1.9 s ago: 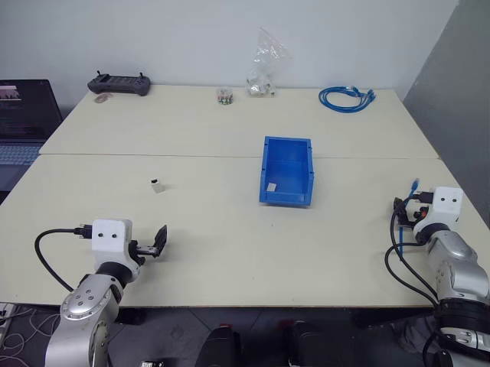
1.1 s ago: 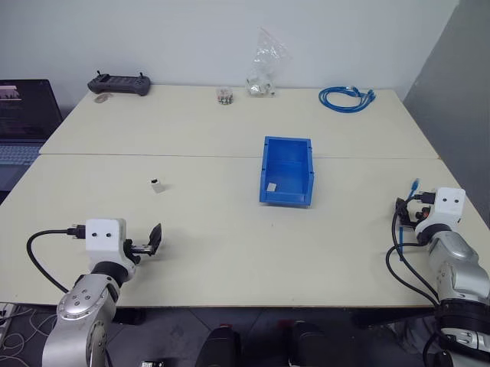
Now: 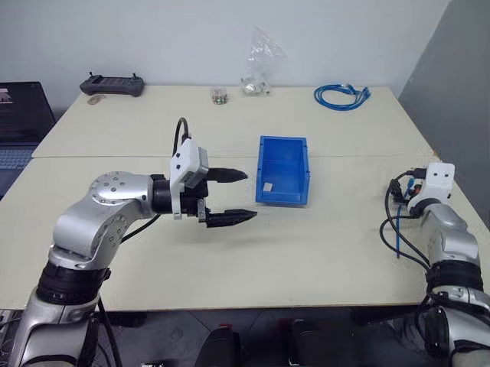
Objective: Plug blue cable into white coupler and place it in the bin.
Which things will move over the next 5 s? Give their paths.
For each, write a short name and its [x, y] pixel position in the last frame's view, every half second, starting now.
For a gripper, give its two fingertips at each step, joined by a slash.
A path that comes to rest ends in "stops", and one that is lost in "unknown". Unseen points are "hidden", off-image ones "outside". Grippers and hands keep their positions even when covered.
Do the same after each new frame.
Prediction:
short blue cable: [400, 216] [400, 216] [400, 217] [401, 218] [378, 234] [294, 233] [274, 231] [272, 230] [273, 230] [281, 218] [301, 186]
left gripper: [248, 177]/[257, 213] [253, 183]/[259, 220] [252, 185]/[257, 221] [251, 184]/[256, 220] [220, 217]/[242, 247] [168, 267]/[205, 278] [167, 251]/[204, 265] [203, 238]/[220, 261] [226, 235]/[232, 259] [235, 231]/[239, 246] [249, 213]/[251, 219]
right gripper: [393, 180]/[423, 181] [399, 177]/[426, 183] [401, 177]/[414, 180] [396, 179]/[403, 179] [341, 210]/[341, 215] [252, 225]/[251, 232] [243, 224]/[241, 244] [286, 235]/[282, 258] [313, 244]/[305, 265] [312, 247]/[304, 266] [302, 249]/[299, 266]

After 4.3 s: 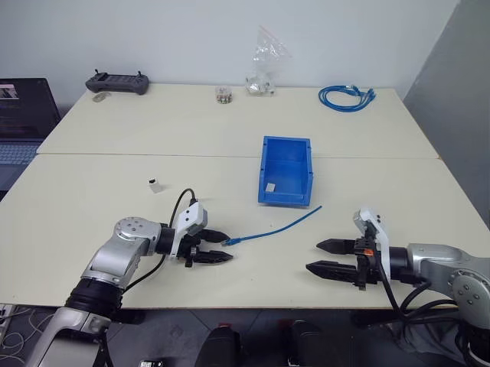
short blue cable: [273, 231] [293, 199] [308, 184] [315, 194] [317, 193] [314, 193] [316, 187] [321, 177] [324, 173] [326, 172] [327, 169]
white coupler: [155, 186] [154, 185] [152, 185] [150, 187] [150, 187] [149, 187] [148, 188] [152, 186] [158, 184] [157, 184] [187, 202]
left gripper: [230, 239]/[234, 257] [244, 220]/[246, 230] [256, 212]/[257, 217] [265, 217]/[266, 224] [268, 214]/[269, 220] [265, 221]/[268, 230] [219, 231]/[237, 243] [152, 217]/[188, 220] [142, 188]/[174, 187] [146, 182]/[167, 181] [183, 198]/[192, 202]
right gripper: [315, 245]/[305, 266] [306, 248]/[301, 266] [290, 240]/[287, 253] [264, 214]/[260, 219] [264, 207]/[260, 210] [265, 206]/[261, 208] [268, 200]/[264, 202] [273, 190]/[269, 192] [276, 185]/[272, 188] stops

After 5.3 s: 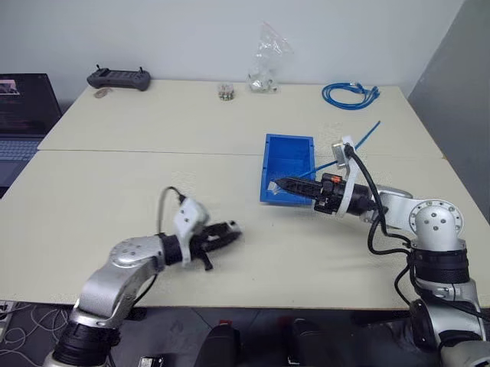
short blue cable: [329, 164] [322, 170] [315, 178] [310, 188] [306, 191] [299, 191] [287, 191] [273, 192] [269, 196] [276, 197] [279, 196]
white coupler: [234, 228] [263, 245] [265, 246] [267, 247] [269, 248] [268, 249] [267, 251] [266, 252] [267, 254] [264, 255] [260, 255]
left gripper: [234, 223]/[241, 233] [263, 240]/[268, 253] [265, 242]/[271, 256] [268, 243]/[273, 257] [269, 244]/[274, 257] [269, 245]/[274, 257] [268, 246]/[273, 258] [268, 248]/[273, 258] [269, 248]/[274, 260] [265, 249]/[270, 261] [265, 244]/[269, 275]
right gripper: [277, 180]/[273, 181] [270, 216]/[269, 222] [266, 225]/[265, 231] [264, 232]/[264, 239] [264, 236]/[265, 243] [263, 238]/[264, 245] [262, 240]/[264, 247] [261, 243]/[263, 249] [261, 245]/[263, 251] [258, 245]/[260, 252] [256, 243]/[256, 250]

